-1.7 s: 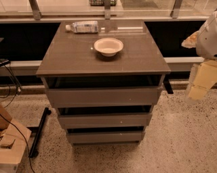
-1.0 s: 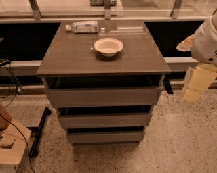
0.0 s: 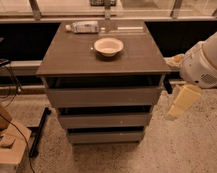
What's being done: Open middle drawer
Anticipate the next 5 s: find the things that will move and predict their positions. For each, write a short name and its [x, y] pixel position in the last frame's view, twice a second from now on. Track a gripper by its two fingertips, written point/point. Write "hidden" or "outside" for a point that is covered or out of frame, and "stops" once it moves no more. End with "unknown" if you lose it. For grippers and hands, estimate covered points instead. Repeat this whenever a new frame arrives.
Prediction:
robot gripper: [166, 62]/[169, 118] [155, 70]/[152, 123] [144, 79]/[136, 129] [136, 87]/[125, 134] [132, 92]/[122, 138] [129, 96]/[120, 142] [129, 103]/[120, 145] [129, 109]/[120, 147] [128, 109]/[118, 146] [128, 108]/[116, 142] [128, 106]/[116, 137]

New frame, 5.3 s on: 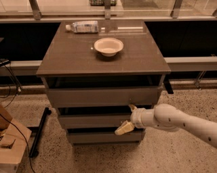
gray drawer: [105, 118] [105, 118] [105, 118] [105, 118] [104, 120] [104, 122] [104, 123] [104, 123] [104, 123] [105, 124] [105, 126]
robot gripper: [129, 105]/[117, 133] [132, 107]/[119, 132] [133, 107]/[119, 130] [132, 109]/[117, 130] [128, 113]/[119, 129] [127, 118]/[119, 133] [131, 121]/[118, 148] [130, 117]/[118, 145] [132, 117]/[121, 145] [131, 121]/[124, 140] [130, 127]/[127, 134]

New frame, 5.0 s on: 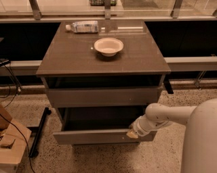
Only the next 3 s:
gray drawer: [105, 126] [105, 129] [105, 129] [105, 128] [105, 129] [105, 131] [105, 133]
robot gripper: [130, 127]/[127, 134] [129, 133]/[128, 140] [128, 132]/[127, 139] [130, 125]/[125, 147] [131, 126]/[125, 149] [130, 132]/[127, 149] [130, 139]/[129, 148]

